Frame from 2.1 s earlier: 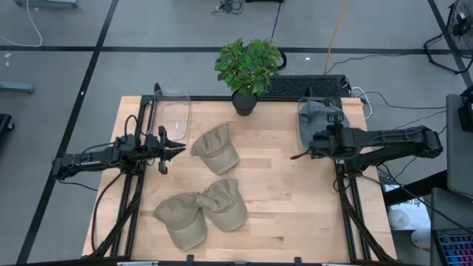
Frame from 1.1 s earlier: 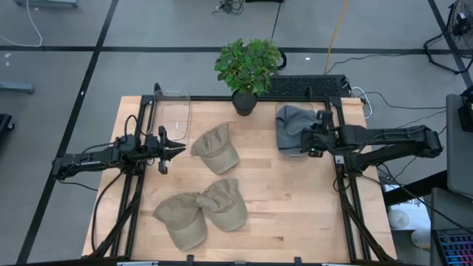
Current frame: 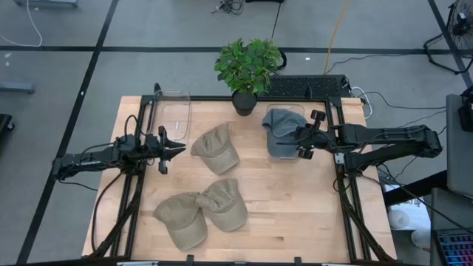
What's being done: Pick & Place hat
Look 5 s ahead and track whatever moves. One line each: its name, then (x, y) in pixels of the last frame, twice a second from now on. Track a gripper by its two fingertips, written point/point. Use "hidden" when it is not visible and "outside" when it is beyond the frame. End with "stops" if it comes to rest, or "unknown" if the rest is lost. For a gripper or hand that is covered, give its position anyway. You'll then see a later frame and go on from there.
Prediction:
blue-gray cap: (283, 133) (277, 136) (277, 136) (274, 135) (270, 134) (270, 134) (277, 132) (286, 129) (288, 129) (293, 128) (297, 126)
clear plastic container: (286, 132) (278, 135) (278, 135) (276, 134) (272, 133) (272, 133) (277, 132) (284, 130) (285, 130) (289, 129) (294, 128)
robot's right gripper: (299, 129)/(299, 129) (289, 148)/(289, 141) (285, 145)/(288, 131) (287, 150)/(287, 149) (277, 149)/(277, 149) (258, 153)/(258, 151) (271, 152)/(271, 152) (282, 143)/(282, 143) (260, 144)/(260, 144) (263, 134)/(263, 134) (265, 127)/(265, 127)

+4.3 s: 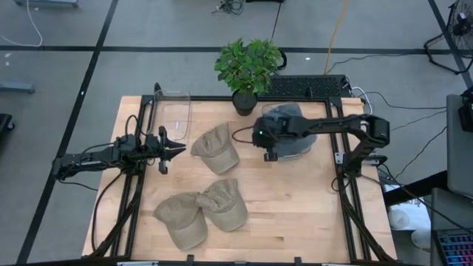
robot's left gripper: (186, 146)/(186, 149) (186, 146)/(186, 149) (186, 146)/(186, 149) (186, 146)/(186, 149) (186, 146)/(186, 149) (186, 146)/(186, 149) (186, 146)/(186, 149) (186, 146)/(186, 149) (184, 143)/(184, 147) (182, 135)/(183, 137) (194, 125)/(198, 128)
robot's right gripper: (260, 141)/(260, 141) (267, 127)/(267, 127) (272, 126)/(272, 126) (263, 133)/(263, 133) (280, 152)/(280, 152) (295, 144)/(295, 144) (294, 155)/(294, 155) stops

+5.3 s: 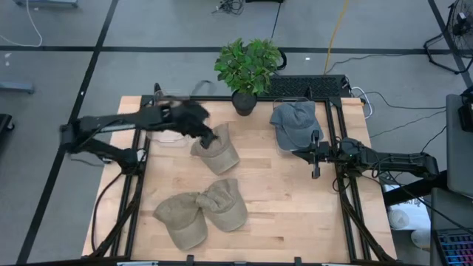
khaki cap: (216, 149) (216, 149) (216, 149) (216, 149) (214, 148) (213, 145) (210, 132) (194, 111) (178, 106) (171, 114) (169, 117)
robot's left gripper: (213, 130)/(219, 138) (212, 141)/(215, 151) (217, 140)/(222, 150) (218, 142)/(221, 148) (220, 146)/(220, 147) (215, 144)/(215, 144) (210, 132)/(210, 132) (199, 106)/(199, 106) (181, 99)/(181, 99) (165, 109)/(165, 109) (172, 109)/(172, 109)

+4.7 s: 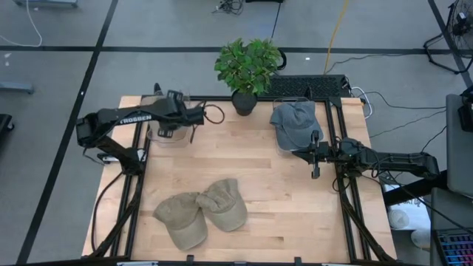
robot's left gripper: (168, 110)/(168, 110) (172, 109)/(172, 109) (169, 113)/(169, 113) (171, 119)/(171, 119) (170, 121)/(170, 122) (168, 118)/(169, 123) (168, 119)/(171, 121) (176, 112)/(177, 113) (172, 115)/(172, 115) (174, 107)/(174, 107) (171, 124)/(171, 124)

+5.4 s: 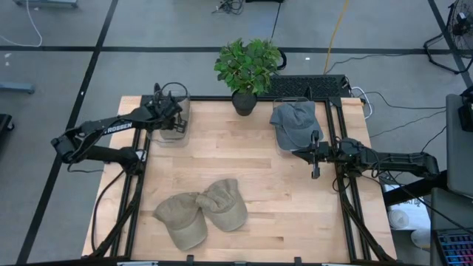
robot's left gripper: (171, 125)/(171, 125) (177, 121)/(177, 122) (193, 144)/(193, 144) (184, 187)/(184, 187) (165, 195)/(170, 200) (165, 197)/(173, 207) (170, 202)/(176, 213) (173, 208)/(178, 220) (172, 209)/(177, 220) (176, 215)/(180, 226) (175, 211)/(180, 222)

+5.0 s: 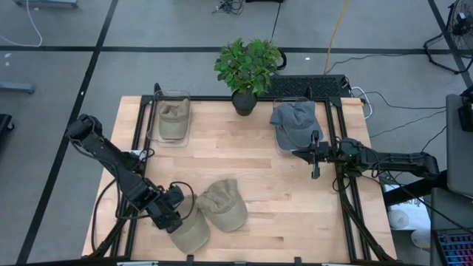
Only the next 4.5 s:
khaki cap: (183, 223) (181, 222) (179, 222) (177, 222) (173, 204) (180, 179) (217, 169) (227, 157) (207, 133) (181, 110)
robot's left gripper: (175, 211)/(180, 222) (171, 207)/(178, 218) (173, 208)/(177, 216) (171, 215)/(172, 216) (173, 207)/(173, 207) (174, 175)/(174, 175) (205, 148)/(206, 148) (224, 161)/(224, 161) (205, 125)/(205, 126) (184, 98)/(184, 98)

